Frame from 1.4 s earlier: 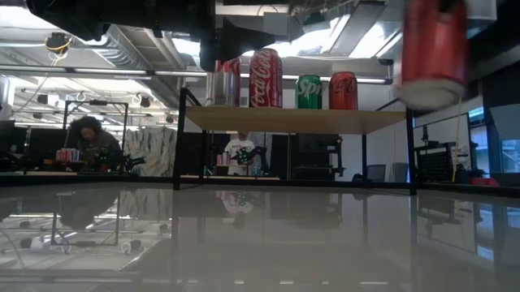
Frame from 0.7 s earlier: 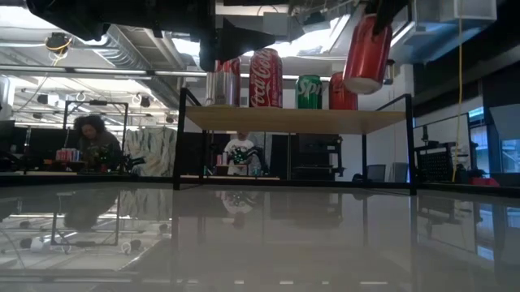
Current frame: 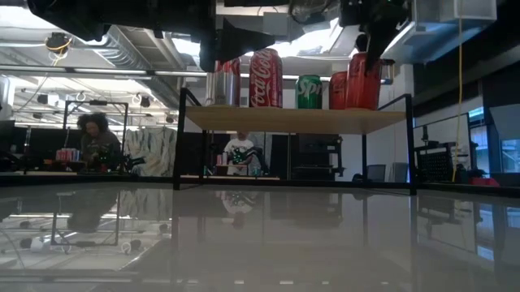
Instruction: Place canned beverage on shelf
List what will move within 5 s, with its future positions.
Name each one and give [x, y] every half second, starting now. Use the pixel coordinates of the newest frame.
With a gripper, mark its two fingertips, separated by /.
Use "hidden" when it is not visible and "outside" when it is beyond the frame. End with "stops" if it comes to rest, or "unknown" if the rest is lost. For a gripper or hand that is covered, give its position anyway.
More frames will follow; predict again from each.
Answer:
robot's right gripper: [365, 68]/[359, 74] [369, 68]/[361, 75] [368, 67]/[360, 75] [368, 67]/[360, 75] [368, 67]/[360, 75] [368, 67]/[360, 75] [369, 66]/[359, 76] [369, 66]/[359, 76] [365, 49]/[357, 60] [380, 2]/[371, 26] outside

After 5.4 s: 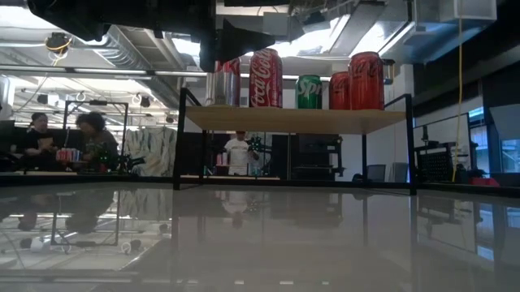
green Sprite can: hidden hidden hidden hidden hidden hidden hidden hidden hidden [435, 128] [435, 139]
robot's left gripper: [276, 40]/[290, 1] [276, 40]/[290, 1] [276, 39]/[290, 1] [276, 40]/[290, 1] [276, 40]/[290, 1] [276, 40]/[290, 1] [276, 40]/[290, 1] [276, 40]/[290, 1] [276, 39]/[290, 1] [276, 40]/[290, 2] [275, 46]/[291, 12]
robot's right gripper: outside outside outside outside outside outside outside outside outside [470, 85]/[412, 104] [463, 101]/[406, 115]

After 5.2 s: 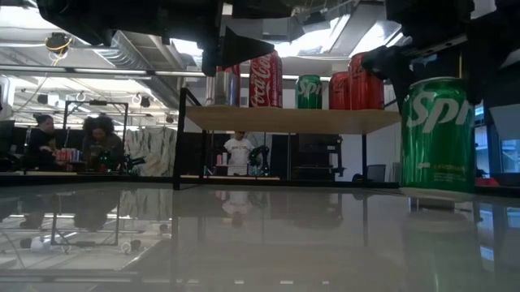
robot's right gripper: [466, 103]/[406, 115] [468, 105]/[407, 116] [464, 104]/[404, 115] [463, 103]/[403, 114] [463, 103]/[402, 114] [472, 99]/[394, 113] [483, 46]/[407, 79] [500, 13]/[442, 63] [466, 32]/[423, 74] [448, 12]/[409, 63] [441, 70]/[404, 100]

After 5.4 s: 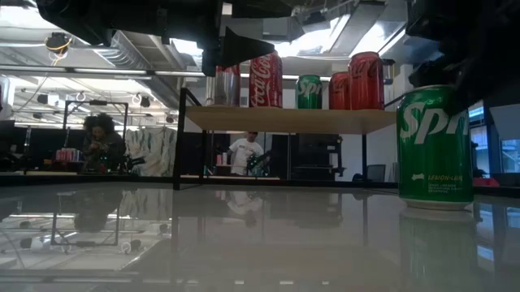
green Sprite can: [435, 148] [420, 119] [385, 70] [347, 36] [327, 46] [321, 69] [320, 74] [320, 78] stops
robot's right gripper: [444, 112]/[408, 126] [434, 111]/[408, 121] [390, 37]/[370, 65] outside/[342, 21] [326, 23]/[322, 38] [320, 59]/[317, 71] [318, 64]/[315, 75] [320, 69]/[316, 79] stops

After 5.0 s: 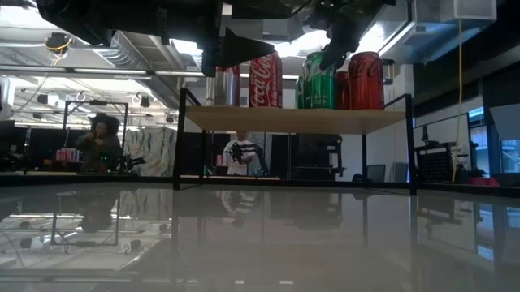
robot's left gripper: [275, 48]/[291, 15] [275, 48]/[291, 15] [275, 48]/[291, 15] [275, 48]/[291, 15] [253, 8]/outside outside [157, 29]/[156, 24] [147, 53]/[147, 49] [149, 65]/[149, 61] stops
robot's right gripper: [321, 69]/[316, 81] [322, 73]/[318, 83] [324, 67]/[320, 79] [328, 38]/[323, 53] outside/[345, 7] outside outside [418, 13]/[418, 13] [412, 21]/[412, 21] [410, 35]/[410, 35] [402, 45]/[402, 45]

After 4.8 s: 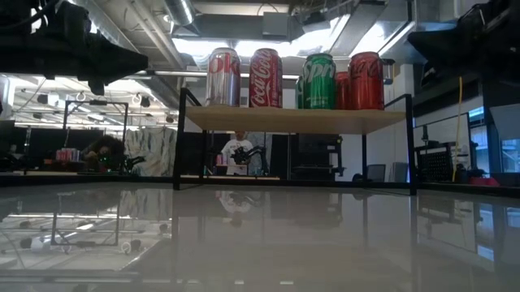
robot's left gripper: [149, 65]/[149, 61] [149, 65]/[149, 61] [149, 65]/[149, 61] [149, 65]/[149, 61] [149, 78]/[149, 75] [145, 103]/[145, 102] [145, 101]/[143, 102] [145, 107]/[143, 107] stops
robot's right gripper: [408, 37]/[408, 37] [395, 56]/[395, 56] [403, 48]/[403, 48] [412, 50]/[412, 50] [404, 85]/[404, 85] stops

